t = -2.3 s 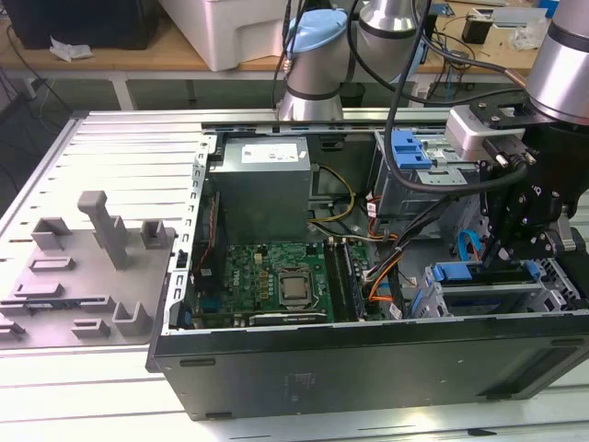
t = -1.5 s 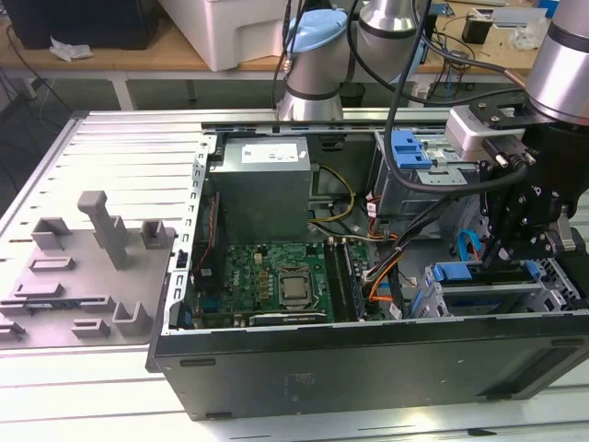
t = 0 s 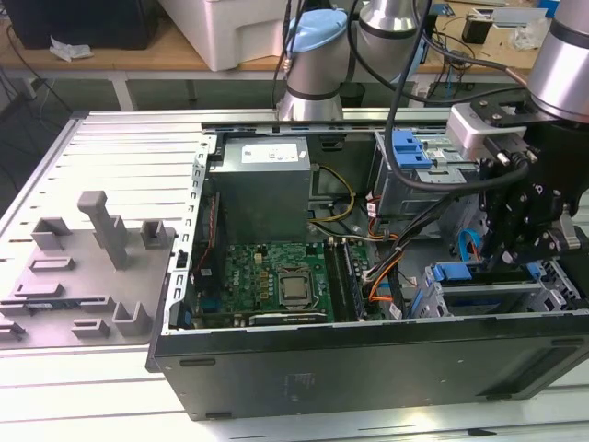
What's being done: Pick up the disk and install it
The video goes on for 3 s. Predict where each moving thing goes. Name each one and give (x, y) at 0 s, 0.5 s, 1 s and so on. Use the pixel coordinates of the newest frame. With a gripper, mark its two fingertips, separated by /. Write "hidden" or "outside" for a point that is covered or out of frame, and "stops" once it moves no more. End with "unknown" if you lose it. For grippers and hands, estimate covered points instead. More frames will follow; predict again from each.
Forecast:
gripper: (492, 250)/(501, 264) (496, 244)/(505, 258) (501, 236)/(511, 250) (503, 232)/(513, 247) (503, 232)/(513, 247) (507, 238)/(509, 241) (508, 239)/(508, 239)

